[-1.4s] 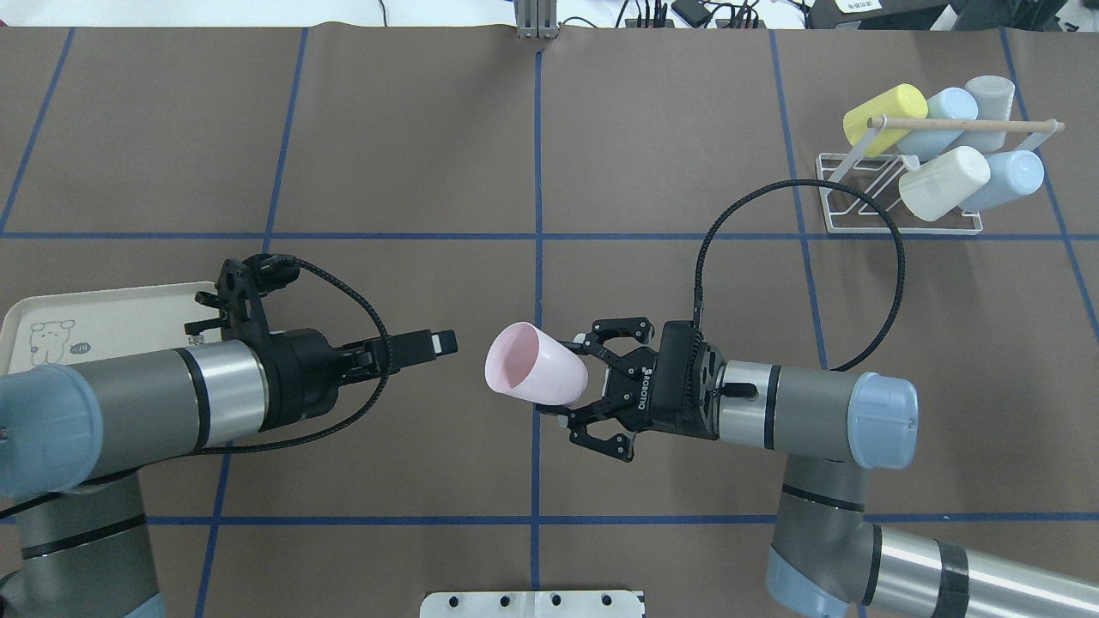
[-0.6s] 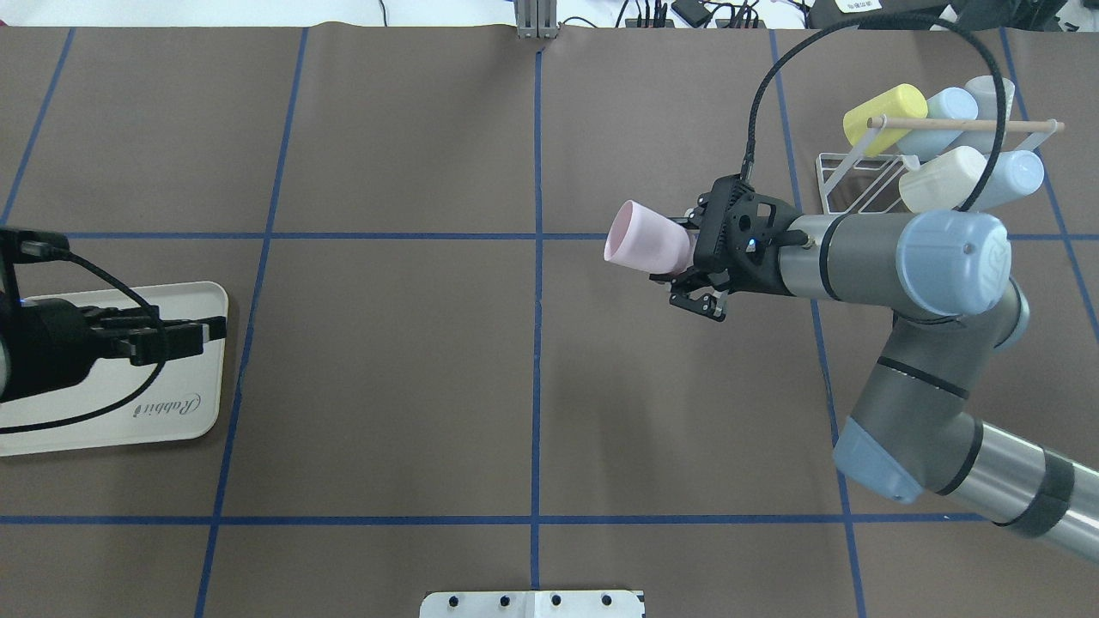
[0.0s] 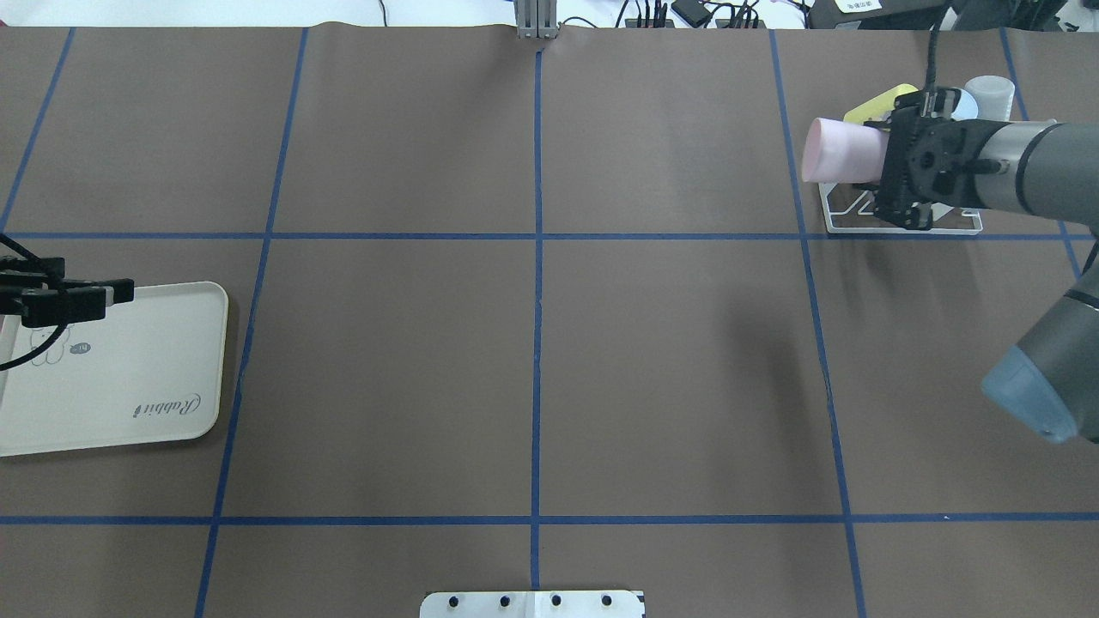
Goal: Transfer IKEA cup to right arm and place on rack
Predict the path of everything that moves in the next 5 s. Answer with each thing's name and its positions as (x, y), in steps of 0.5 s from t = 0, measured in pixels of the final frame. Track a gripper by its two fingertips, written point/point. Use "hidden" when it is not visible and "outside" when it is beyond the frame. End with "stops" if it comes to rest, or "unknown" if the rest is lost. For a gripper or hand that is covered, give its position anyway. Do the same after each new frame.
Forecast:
pink cup: (845, 153) (886, 141) (928, 130) (958, 124) (941, 143) (931, 151) (923, 156) (913, 162) (894, 172) stops
robot's right gripper: (852, 185)/(863, 132) (977, 119)/(974, 64) (1026, 105)/(1006, 56) (1015, 130)/(987, 86) (998, 146)/(967, 106) (996, 154)/(963, 116) (984, 156)/(951, 120) (968, 161)/(935, 126) (957, 168)/(918, 128) (975, 154)/(929, 102) (1053, 120)/(1023, 52)

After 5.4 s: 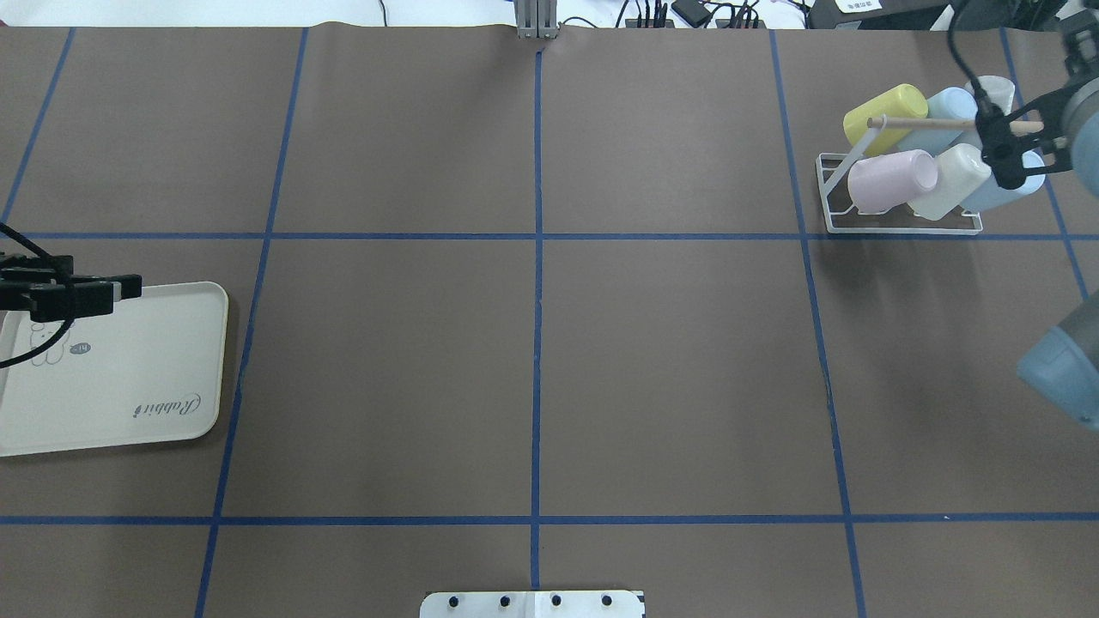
robot's left gripper: (75, 265)/(138, 285) (69, 270)/(133, 291) (47, 270)/(108, 307) outside outside outside outside outside outside outside outside

